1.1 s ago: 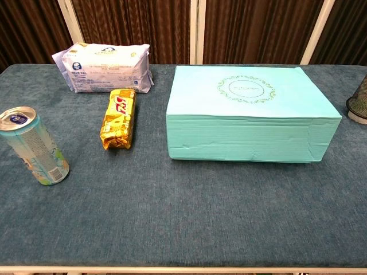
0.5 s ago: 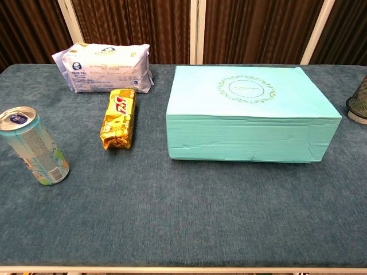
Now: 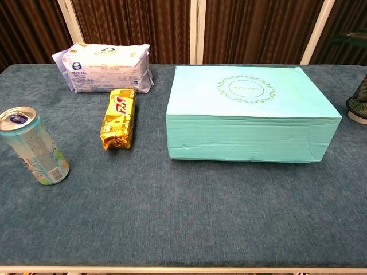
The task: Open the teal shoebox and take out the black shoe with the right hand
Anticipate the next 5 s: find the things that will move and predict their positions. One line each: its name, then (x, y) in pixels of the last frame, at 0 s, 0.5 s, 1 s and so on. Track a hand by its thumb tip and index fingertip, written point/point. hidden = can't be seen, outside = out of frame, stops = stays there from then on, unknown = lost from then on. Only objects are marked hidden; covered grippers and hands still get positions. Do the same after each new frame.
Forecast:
teal shoebox: (249, 114) (225, 116) (220, 118) (217, 117) (214, 112) (219, 92) (229, 90) (220, 104) stops
right robot hand: (351, 103)/(325, 42) (311, 120)/(270, 58) (309, 129)/(265, 72) (297, 125)/(255, 79) (292, 112)/(267, 83) (305, 87)/(298, 51) (309, 35)/(323, 19) (308, 14)/(321, 0) (275, 53)/(271, 11) (239, 101)/(208, 59) (219, 109)/(196, 83)

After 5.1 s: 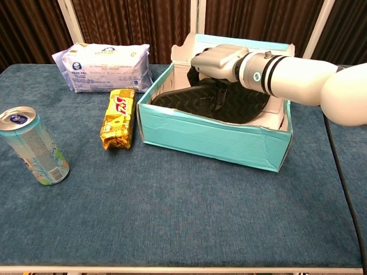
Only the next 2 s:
teal shoebox: (218, 103) (211, 93) stops
black shoe: (213, 101) (209, 68) (194, 38) (170, 97) (172, 158)
right robot hand: (216, 111)/(193, 88) (213, 78)/(199, 57) (208, 51)/(191, 24) (197, 109)/(172, 75) (196, 163)/(158, 125)

